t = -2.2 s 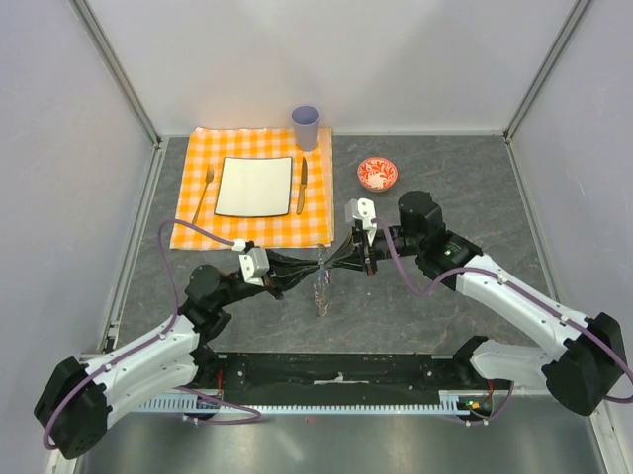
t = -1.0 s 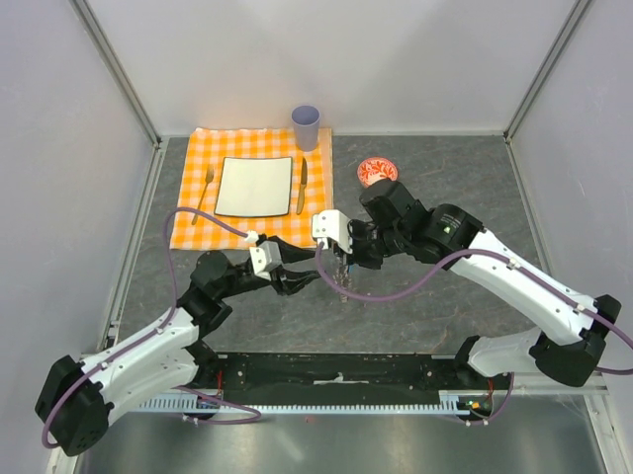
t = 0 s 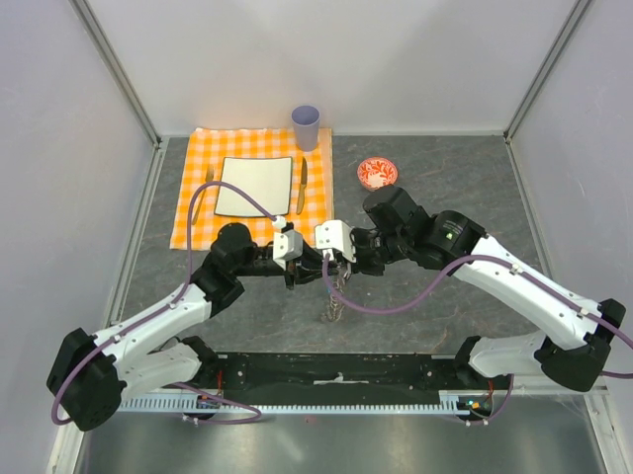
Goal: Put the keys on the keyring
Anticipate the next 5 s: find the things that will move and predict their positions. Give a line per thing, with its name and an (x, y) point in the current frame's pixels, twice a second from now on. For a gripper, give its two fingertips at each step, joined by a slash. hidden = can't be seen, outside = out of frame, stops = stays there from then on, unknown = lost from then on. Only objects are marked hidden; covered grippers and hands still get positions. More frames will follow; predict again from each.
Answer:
metal keyring holder with blue handle, rings and keys: (337, 285) (340, 280) (340, 285) (338, 282) (335, 278) (334, 275) (331, 272) (328, 269) (323, 273) (327, 266) (325, 266)
robot's left gripper: (338, 267)/(338, 271) (340, 267)/(340, 271) (342, 272)/(342, 272) (340, 265)/(340, 265) (335, 260)/(335, 260) (333, 256)/(333, 256) (331, 254)/(331, 254) (331, 254)/(331, 254) (333, 250)/(333, 250) (327, 246)/(327, 246) (327, 247)/(327, 247)
robot's right gripper: (342, 266)/(342, 266) (343, 268)/(343, 268) (343, 268)/(343, 268) (349, 267)/(349, 265) (350, 272)/(350, 265) (337, 261)/(339, 253) (338, 259)/(339, 254) (336, 260)/(336, 260) (330, 262)/(330, 262) (348, 252)/(351, 244) (340, 250)/(341, 244)

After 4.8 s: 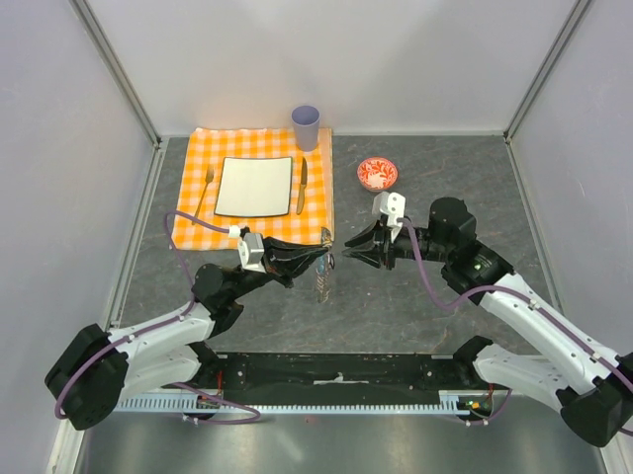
metal keyring holder with blue handle, rings and keys: (324, 265) (326, 269) (327, 270) (329, 272) (335, 270) (342, 277) (349, 279) (345, 279) (343, 280) (337, 271) (342, 273)
robot's left gripper: (327, 247)/(327, 247) (329, 250)/(329, 250) (330, 252)/(330, 252) (332, 254)/(332, 254) (325, 242)/(330, 257) (329, 243)/(335, 265) (337, 255)/(339, 273) (344, 262)/(345, 271) (346, 268)/(346, 268) (341, 258)/(341, 258) (340, 255)/(340, 255)
robot's right gripper: (344, 251)/(345, 244) (336, 249)/(336, 246) (335, 251)/(335, 250) (334, 255)/(334, 255) (340, 253)/(340, 253) (342, 260)/(342, 260) (350, 266)/(350, 266) (350, 266)/(350, 266) (348, 265)/(348, 265) (348, 260)/(349, 255) (344, 256)/(344, 256)

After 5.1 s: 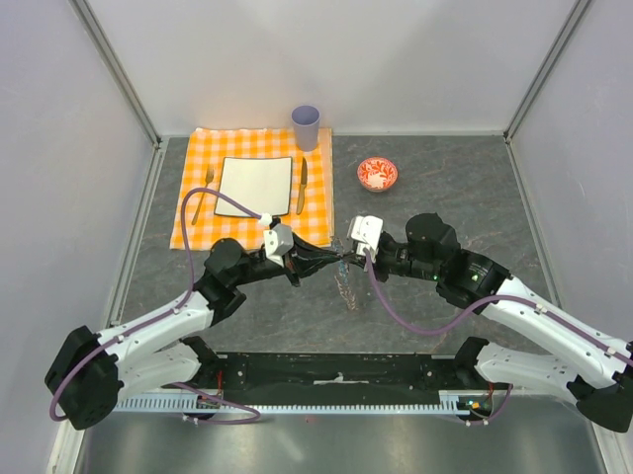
metal keyring holder with blue handle, rings and keys: (343, 274) (336, 276) (335, 270) (335, 271) (334, 275) (332, 272) (333, 270) (334, 270) (333, 270) (327, 271) (337, 264)
robot's left gripper: (340, 256)/(340, 256) (339, 255)/(339, 255) (338, 253)/(338, 253) (338, 253)/(338, 253) (341, 253)/(341, 253) (341, 250)/(341, 250) (336, 251)/(336, 251) (336, 251)/(336, 251) (336, 252)/(336, 252) (335, 252)/(335, 252) (324, 242)/(332, 264)
robot's right gripper: (343, 257)/(343, 257) (340, 261)/(340, 261) (342, 258)/(342, 258) (342, 259)/(342, 259) (336, 264)/(336, 264) (340, 269)/(342, 261) (348, 260)/(350, 253) (341, 258)/(342, 251) (337, 255)/(337, 254) (335, 254)/(335, 254) (347, 239)/(347, 239)

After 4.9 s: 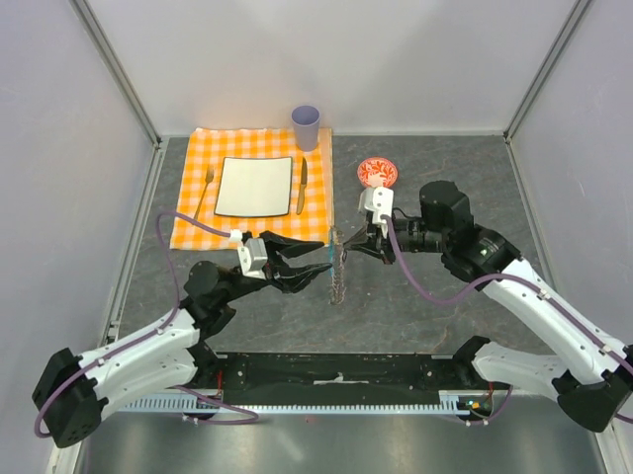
metal keyring holder with blue handle, rings and keys: (336, 265) (339, 262) (350, 271) (345, 281) (344, 277) (343, 274) (343, 270) (332, 262) (354, 261) (354, 253) (343, 252)
robot's left gripper: (325, 244)/(331, 263) (329, 239)/(337, 264) (338, 249)/(341, 265) (345, 254)/(346, 265) (348, 260)/(348, 260) (343, 256)/(343, 256) (338, 250)/(338, 250) (337, 246)/(337, 246) (347, 243)/(347, 243) (347, 238)/(347, 238) (348, 236)/(348, 236)
robot's right gripper: (345, 244)/(345, 244) (345, 248)/(345, 248) (351, 256)/(351, 256) (350, 256)/(350, 256) (351, 259)/(351, 259) (356, 256)/(357, 246) (353, 261)/(356, 249) (351, 249)/(356, 237) (358, 245)/(364, 231) (360, 253)/(367, 239) (356, 245)/(363, 233)

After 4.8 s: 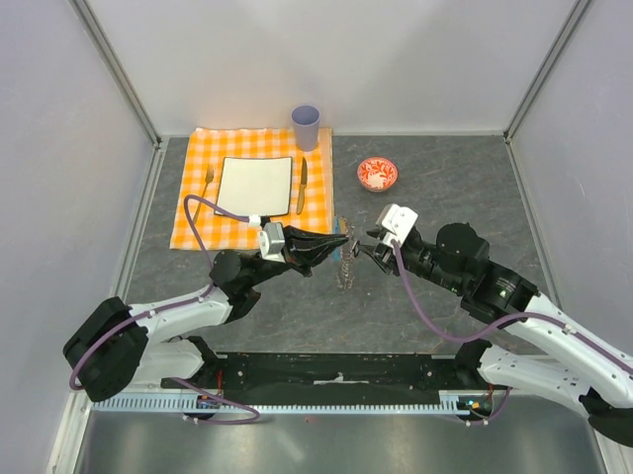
metal keyring holder with blue handle, rings and keys: (344, 252) (342, 253) (339, 255) (331, 257) (327, 257) (342, 258) (355, 260) (351, 263) (349, 264) (346, 263) (350, 248)
robot's left gripper: (347, 237)/(347, 237) (348, 236)/(348, 236) (349, 233)/(349, 233) (354, 229)/(354, 229) (361, 230)/(361, 230) (360, 233)/(360, 233) (358, 238)/(358, 238) (356, 239)/(356, 239) (357, 239)/(357, 239) (356, 241)/(356, 241) (335, 232)/(337, 241)
robot's right gripper: (359, 244)/(366, 232) (356, 241)/(361, 232) (357, 235)/(357, 235) (354, 237)/(354, 237) (347, 241)/(347, 241) (359, 248)/(364, 237) (364, 240)/(368, 230) (359, 243)/(362, 233) (357, 248)/(358, 240) (354, 244)/(354, 244) (363, 233)/(363, 233)

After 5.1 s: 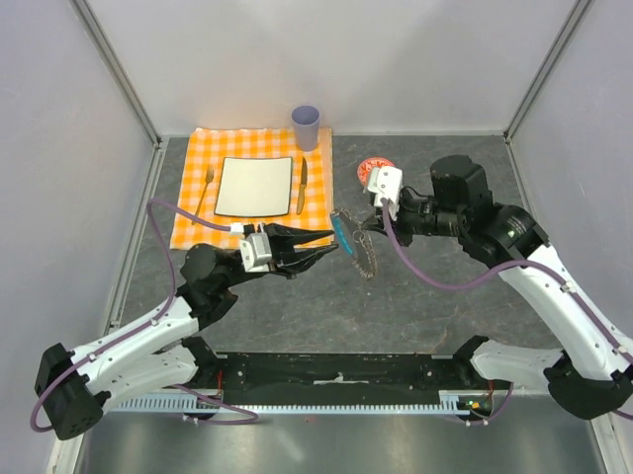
metal keyring holder with blue handle, rings and keys: (353, 242) (349, 256) (345, 271) (349, 268) (351, 270) (339, 278) (332, 262) (337, 257) (340, 262) (331, 269) (331, 267)
robot's left gripper: (335, 233)/(338, 244) (327, 236)/(334, 252) (328, 238)/(335, 256) (341, 248)/(344, 262) (346, 252)/(346, 254) (346, 252)/(346, 252) (338, 246)/(338, 246) stops
robot's right gripper: (363, 224)/(363, 224) (347, 232)/(347, 232) (352, 245)/(352, 245) (348, 248)/(348, 248) (348, 250)/(348, 250) (351, 252)/(352, 245) (367, 251)/(369, 246) (347, 252)/(349, 245) (345, 248)/(345, 248) (338, 253)/(338, 253) (336, 257)/(336, 254)

